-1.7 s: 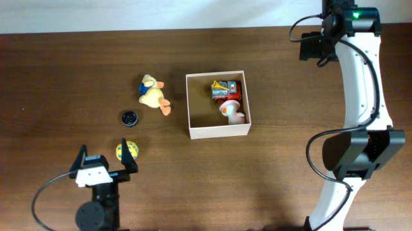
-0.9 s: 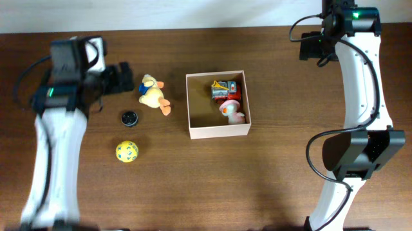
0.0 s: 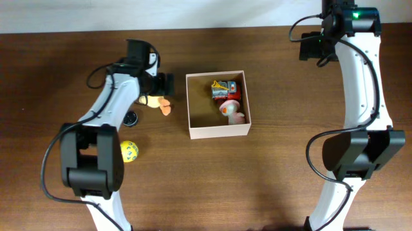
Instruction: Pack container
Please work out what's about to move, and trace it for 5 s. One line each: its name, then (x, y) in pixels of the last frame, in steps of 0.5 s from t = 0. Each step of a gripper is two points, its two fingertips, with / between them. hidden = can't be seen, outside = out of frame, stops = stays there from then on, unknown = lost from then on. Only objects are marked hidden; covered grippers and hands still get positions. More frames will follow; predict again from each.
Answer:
yellow plush duck: (154, 95) (153, 92) (158, 80) (187, 78) (202, 91) (202, 98) (200, 100) (194, 102) stops
open pale cardboard box: (218, 105) (218, 105) (218, 105) (218, 105) (218, 105) (218, 105) (215, 105) (208, 106) stops
toy duck with pink hat: (232, 112) (232, 112) (232, 112) (232, 112) (232, 112) (232, 112) (229, 113) (223, 115) stops
robot's left gripper: (144, 89)/(171, 88) (141, 104)/(165, 100) (146, 78)/(152, 76) (188, 82)/(195, 82) (202, 99)/(209, 100) (202, 98)/(208, 99) (190, 101)/(205, 101) (184, 101)/(212, 101) (187, 88)/(217, 89) (180, 85)/(202, 87) (196, 78)/(196, 78)

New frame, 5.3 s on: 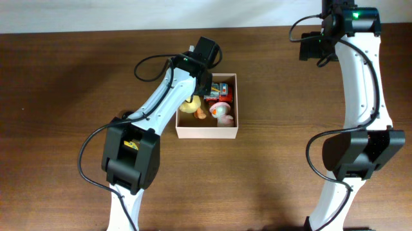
robot's left gripper: (194, 87)/(194, 87) (191, 82)/(191, 82) (191, 83)/(191, 83) (192, 79)/(192, 79) (166, 60)/(198, 65) (159, 71)/(193, 75) (129, 60)/(172, 62) (109, 103)/(144, 99) (99, 117)/(129, 110) (114, 119)/(141, 114) (117, 116)/(142, 111)

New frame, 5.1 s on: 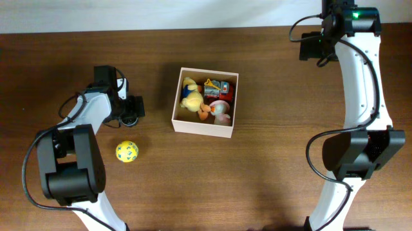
small black disc: (129, 118) (129, 118) (129, 118) (129, 119) (128, 115) (129, 96) (155, 96) (187, 100) (192, 108) (189, 112) (186, 116)
robot's left gripper: (117, 116)/(142, 111) (123, 116)/(144, 114) (124, 120)/(142, 117) (125, 120)/(139, 118) (124, 118)/(138, 116) (122, 98)/(137, 96) (160, 73)/(176, 74) (190, 94)/(205, 99) (187, 105)/(202, 110) (182, 109)/(196, 115) (180, 109)/(197, 115)

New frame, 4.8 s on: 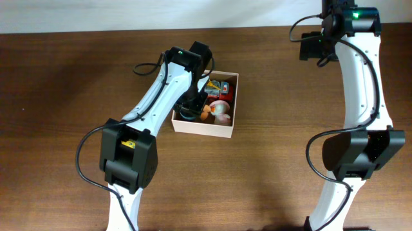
yellow ball with blue marks: (127, 151) (127, 151) (127, 151) (127, 151) (125, 152) (122, 154) (120, 154) (117, 154) (117, 155) (125, 132) (146, 96)
robot's left gripper: (181, 109)/(196, 115) (179, 105)/(197, 111) (145, 76)/(169, 79) (127, 88)/(152, 88) (122, 132)/(145, 130) (123, 150)/(148, 146) (113, 154)/(138, 151) (111, 151)/(134, 148) (114, 155)/(124, 154) (117, 132)/(128, 130) (141, 83)/(151, 81)

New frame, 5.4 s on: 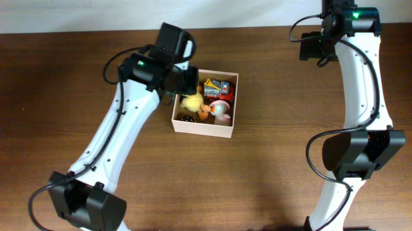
yellow plush duck: (194, 99) (194, 99) (194, 99) hidden hidden (195, 93) stops
yellow ball with blue marks: (184, 87) (194, 101) (198, 108) (200, 107) (201, 105) (202, 104) (199, 110) stops
robot's left gripper: (182, 82)/(193, 83) (191, 98)/(202, 99) (194, 106)/(203, 107) (196, 107)/(205, 109) (193, 106)/(208, 108) (194, 94)/(212, 97) (190, 97)/(214, 100) (191, 90)/(211, 93) (140, 58)/(167, 55) (126, 60)/(157, 55) (126, 60)/(157, 55)

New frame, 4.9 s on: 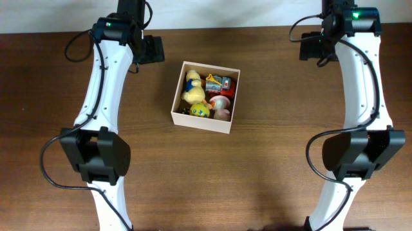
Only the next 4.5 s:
robot's right gripper: (308, 54)/(343, 55) (308, 54)/(343, 55) (311, 55)/(346, 54) outside (362, 54)/outside (321, 124)/(363, 125) (299, 133)/(334, 132) (292, 140)/(325, 140) stops

